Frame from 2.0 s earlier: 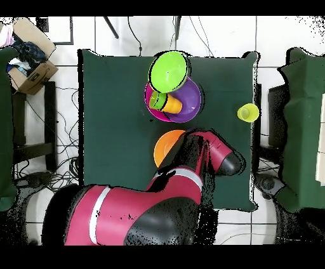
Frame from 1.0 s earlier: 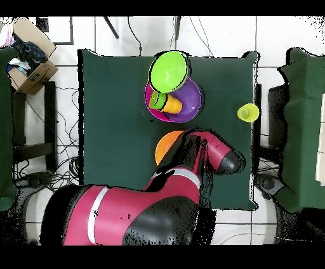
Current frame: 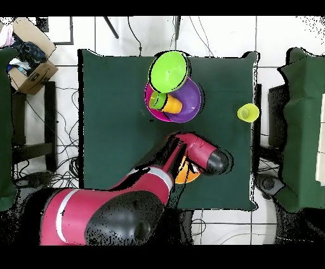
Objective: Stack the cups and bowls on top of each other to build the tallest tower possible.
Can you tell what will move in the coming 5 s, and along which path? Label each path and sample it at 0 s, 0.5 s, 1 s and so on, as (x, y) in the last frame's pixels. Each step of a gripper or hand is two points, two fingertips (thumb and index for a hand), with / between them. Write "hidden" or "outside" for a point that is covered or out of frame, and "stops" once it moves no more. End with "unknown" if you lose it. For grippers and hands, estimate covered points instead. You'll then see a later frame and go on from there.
orange bowl: (179, 160) (179, 164) (179, 169) (179, 173) (176, 173) (172, 178) (168, 180) (165, 173) (169, 158) (178, 141) (190, 130)
gripper: (202, 165)/(194, 168) (204, 169)/(196, 171) (203, 171)/(198, 173) (201, 171)/(201, 172) (200, 175)/(200, 175) (199, 178)/(199, 178) (195, 179)/(195, 179) (194, 169)/(194, 169) (200, 154)/(200, 154) (209, 132)/(209, 132) (220, 118)/(220, 118)

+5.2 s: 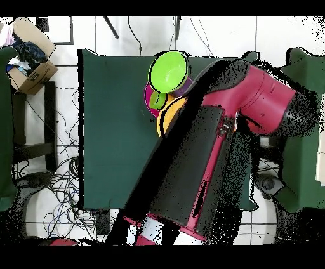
orange bowl: (195, 126) (189, 122) (182, 116) (185, 111) (187, 106) (185, 104) (184, 106) (182, 106) (179, 107) (173, 111) (169, 114)
green bowl: (169, 72) (169, 72) (169, 72) (169, 72) (174, 61) (180, 49) (183, 50) (186, 52) stops
green cup: (160, 101) (160, 101) (160, 101) (160, 101) (160, 95) (160, 89) stops
gripper: (220, 117)/(220, 117) (215, 111)/(215, 111) (206, 106)/(206, 106) (208, 99)/(208, 99) (206, 97)/(206, 97) (205, 98)/(205, 98) (204, 98)/(204, 98) (202, 97)/(202, 97) (199, 95)/(198, 96) (205, 91)/(194, 95) (204, 91)/(194, 95)

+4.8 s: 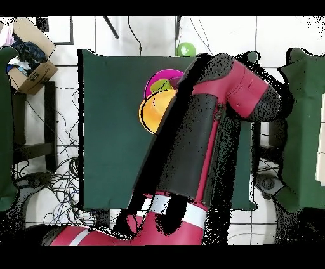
human hand: outside outside outside outside (182, 37)/(183, 46) (178, 48)/(181, 55) outside outside outside outside outside
gripper: (205, 90)/(194, 94) (216, 100)/(205, 104) (246, 107)/(234, 112) (244, 104)/(232, 109) (240, 102)/(229, 106) (242, 93)/(231, 97) (241, 87)/(229, 91) (239, 87)/(228, 90) (239, 87)/(227, 90) (234, 87)/(223, 90) (234, 90)/(224, 92)

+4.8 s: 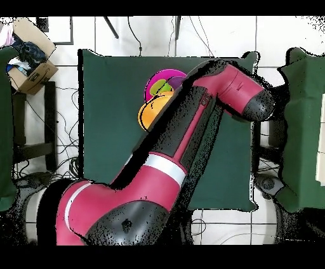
gripper: (234, 88)/(223, 91) (235, 92)/(225, 94) (239, 94)/(228, 96) (244, 97)/(233, 99) (246, 97)/(235, 99) (246, 98)/(236, 100) (246, 102)/(235, 104) (243, 106)/(233, 108) (244, 110)/(234, 112) (247, 112)/(237, 114) (247, 113)/(237, 115)

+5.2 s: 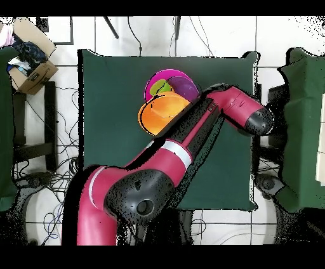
gripper: (247, 113)/(237, 115) (245, 116)/(235, 118) (243, 120)/(234, 122) (242, 123)/(233, 125) (242, 124)/(233, 126) (244, 125)/(235, 126) (242, 124)/(234, 125) (239, 120)/(239, 120) (240, 120)/(240, 120) (233, 131)/(233, 131) (207, 139)/(207, 139)

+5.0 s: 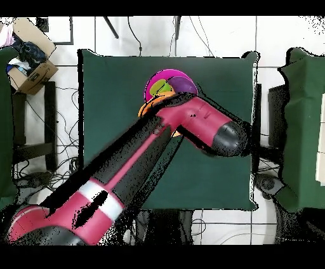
gripper: (210, 139)/(210, 139) (202, 142)/(202, 142) (199, 153)/(199, 153) (193, 151)/(193, 151) (190, 140)/(190, 140) (188, 136)/(188, 136) (186, 134)/(186, 134) (186, 130)/(186, 130) (185, 130)/(185, 130) (178, 128)/(178, 128) (171, 125)/(171, 125)

